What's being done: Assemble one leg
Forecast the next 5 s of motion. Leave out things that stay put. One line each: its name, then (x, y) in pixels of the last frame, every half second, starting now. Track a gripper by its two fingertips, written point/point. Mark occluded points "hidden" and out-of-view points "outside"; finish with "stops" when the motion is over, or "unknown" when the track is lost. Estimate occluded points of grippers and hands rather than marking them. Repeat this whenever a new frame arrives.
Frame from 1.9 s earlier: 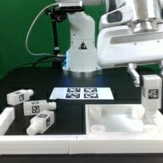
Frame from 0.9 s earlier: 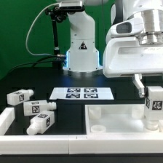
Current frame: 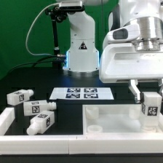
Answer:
white square tabletop: (122, 122) (121, 122) (121, 122) (121, 122) (121, 122) (124, 122) stops
gripper: (142, 102)/(156, 101) (135, 103)/outside (133, 101)/outside (134, 103)/(161, 102) (140, 102)/(155, 103) (144, 102)/(155, 105) (147, 102)/(155, 106) (139, 102)/outside (138, 103)/outside (147, 103)/outside (146, 103)/(160, 105)

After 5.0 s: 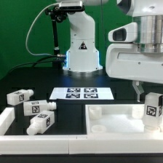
gripper: (146, 103)/(160, 105) (148, 101)/(153, 105) (142, 100)/outside (140, 102)/outside (145, 104)/outside (147, 104)/(159, 107) (152, 104)/(155, 108) (142, 107)/outside (138, 109)/outside (146, 110)/outside (150, 109)/(160, 113)

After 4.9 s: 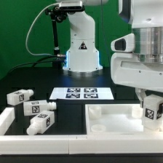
gripper: (149, 109)/(161, 112) (154, 110)/(157, 114) (139, 108)/(162, 114) (138, 107)/outside (147, 108)/outside (148, 108)/(159, 111) (154, 108)/(157, 112) (146, 107)/outside (140, 109)/outside (145, 109)/outside (146, 109)/(159, 112)

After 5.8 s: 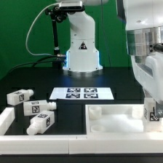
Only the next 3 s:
gripper: (152, 107)/(160, 115) (144, 108)/outside (135, 111)/outside (144, 111)/(159, 112) (144, 110)/(155, 113) (149, 108)/(148, 113) (147, 108)/(145, 113)

